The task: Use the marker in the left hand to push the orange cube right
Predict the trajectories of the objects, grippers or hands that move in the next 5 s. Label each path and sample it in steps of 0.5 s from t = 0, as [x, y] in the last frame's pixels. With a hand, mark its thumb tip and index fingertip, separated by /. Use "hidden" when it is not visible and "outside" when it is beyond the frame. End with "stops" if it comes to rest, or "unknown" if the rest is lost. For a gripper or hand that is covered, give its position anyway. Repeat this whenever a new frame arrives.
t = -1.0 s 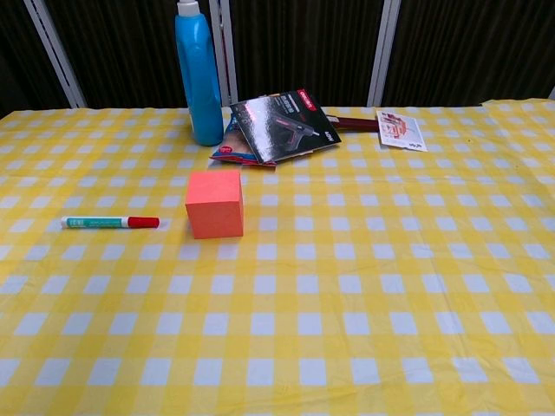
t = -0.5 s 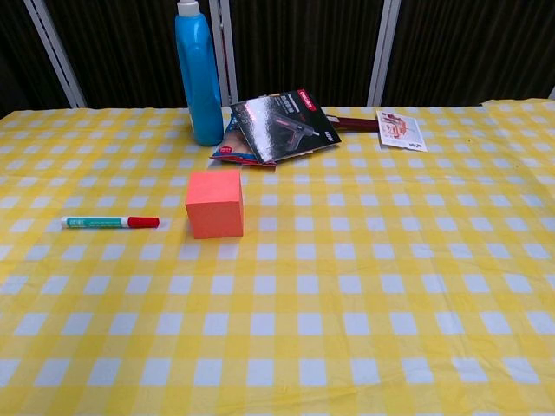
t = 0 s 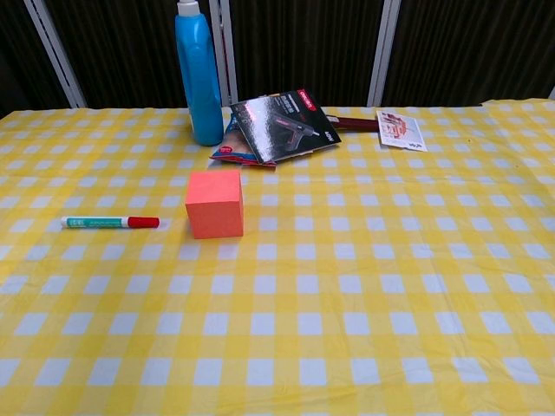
green marker with red cap: [110, 223] [110, 223] [110, 223] [109, 222] [113, 212] [160, 217] [193, 218] [186, 212] [236, 212] [264, 214] [271, 215]
orange cube: [215, 205] [215, 205] [215, 205] [215, 205] [215, 205] [239, 204] [266, 203] [266, 203] [308, 205] [341, 210] [351, 211]
left robot hand: outside [63, 213]/[73, 189] [90, 226]/[96, 205] [95, 231]/[99, 218] [96, 221]/[100, 208] [143, 225]/[147, 212] [176, 228]/[179, 214] [170, 222]/[173, 208] [218, 223]/[221, 208] [244, 224]/[248, 210] [250, 225]/[255, 210]

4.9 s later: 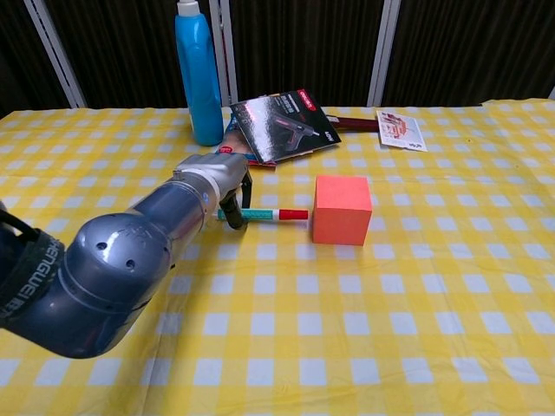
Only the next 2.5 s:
green marker with red cap: [261, 214] [310, 217] [349, 223] [316, 211] [196, 184] [86, 198]
orange cube: [342, 210] [388, 218] [429, 227] stops
left robot hand: [241, 224]/[245, 210] [288, 226]/[292, 211] [325, 232]/[330, 218] [294, 222]/[298, 207] [177, 194]/[181, 180] [66, 208]/[70, 194]

